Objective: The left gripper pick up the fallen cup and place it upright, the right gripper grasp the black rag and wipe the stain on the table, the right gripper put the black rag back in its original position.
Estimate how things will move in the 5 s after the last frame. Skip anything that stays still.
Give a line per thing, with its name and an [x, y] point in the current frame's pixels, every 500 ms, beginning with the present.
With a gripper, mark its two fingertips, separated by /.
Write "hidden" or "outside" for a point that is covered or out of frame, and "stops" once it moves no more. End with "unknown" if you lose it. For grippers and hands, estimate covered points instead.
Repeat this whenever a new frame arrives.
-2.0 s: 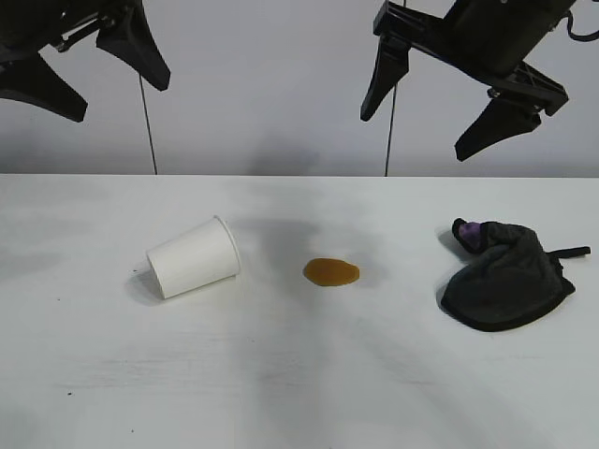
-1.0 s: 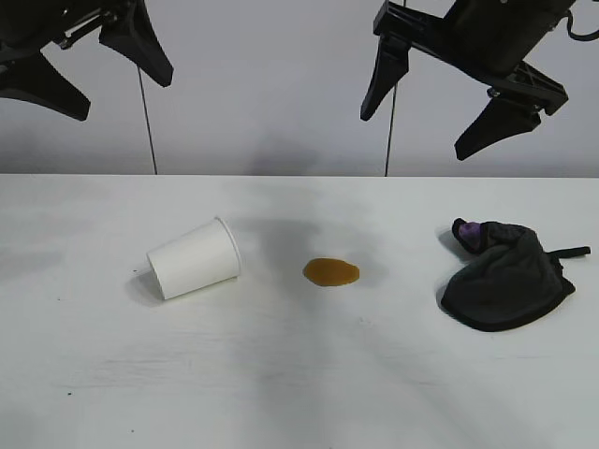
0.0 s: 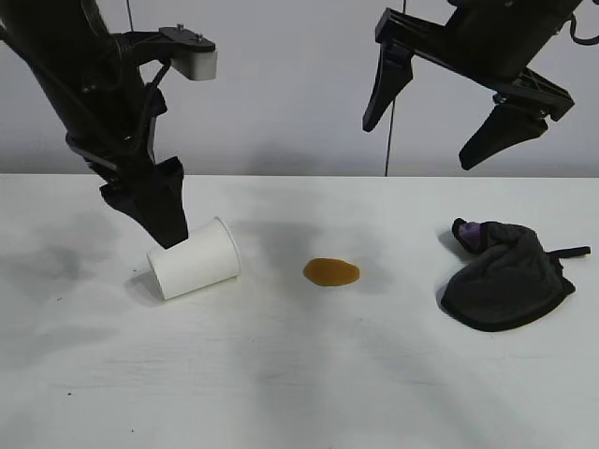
white paper cup: [196, 259] [196, 259] [196, 259] [196, 259] [197, 261] [198, 246] [209, 175] [188, 160] [194, 199] [188, 232] [185, 250]
robot's left gripper: [160, 207]/[178, 239] [171, 221]/[190, 253] [184, 244]/[203, 275] [197, 253]/[219, 283] [205, 267]/[221, 289] [206, 254]/[220, 270] [222, 175]/[239, 182] [187, 149]/[198, 161] [205, 199]/[209, 212] [197, 222]/[201, 239] [198, 242]/[201, 260]
robot's right gripper: [388, 135]/[449, 159] [388, 138]/[449, 160] [388, 137]/[449, 160] [388, 137]/[449, 160] [388, 136]/[449, 159] [387, 135]/[448, 158] [387, 133]/[447, 156] [385, 128]/[444, 151] stops

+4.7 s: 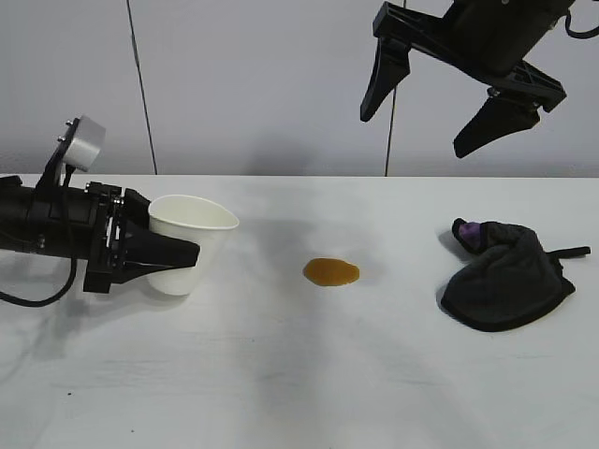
white paper cup: [188, 243] [183, 254] [180, 260] stops
black rag with purple patch: [507, 277] [507, 277] [507, 277] [507, 277] [507, 277] [507, 277] [507, 277] [507, 277] [507, 277] [499, 277] [491, 278]
robot's left gripper: [198, 234]/[201, 252] [198, 239]/[201, 263] [197, 237]/[202, 266] [186, 171]/[197, 193] [133, 131]/[163, 132] [127, 126]/[173, 120] [140, 132]/[189, 112] [151, 127]/[200, 100] stops
robot's right gripper: [384, 124]/[443, 146] [384, 125]/[443, 146] [385, 126]/[444, 147] [385, 130]/[445, 150] [385, 130]/[444, 150] [386, 125]/[445, 146] [386, 123]/[445, 143] [387, 125]/[446, 144] [465, 177]/[532, 176] [516, 244]/[579, 246] [507, 273]/[522, 275]

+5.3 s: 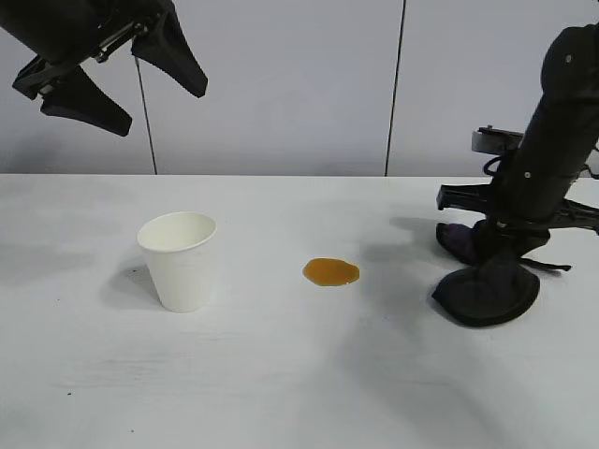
black rag with purple patch: [487, 278] [381, 283] [311, 292] [375, 268] [337, 288] [352, 286] [432, 273] [443, 282] stops
robot's right gripper: [491, 271]/[494, 272] [352, 236]/[355, 237] [313, 271]/[316, 271] [389, 263]/[392, 263] [337, 268]/[339, 269] [355, 270]/[358, 270] [448, 251]/[451, 251] [437, 259]/[463, 259] [424, 194]/[480, 199] [428, 124]/[481, 145] [427, 117]/[480, 139]

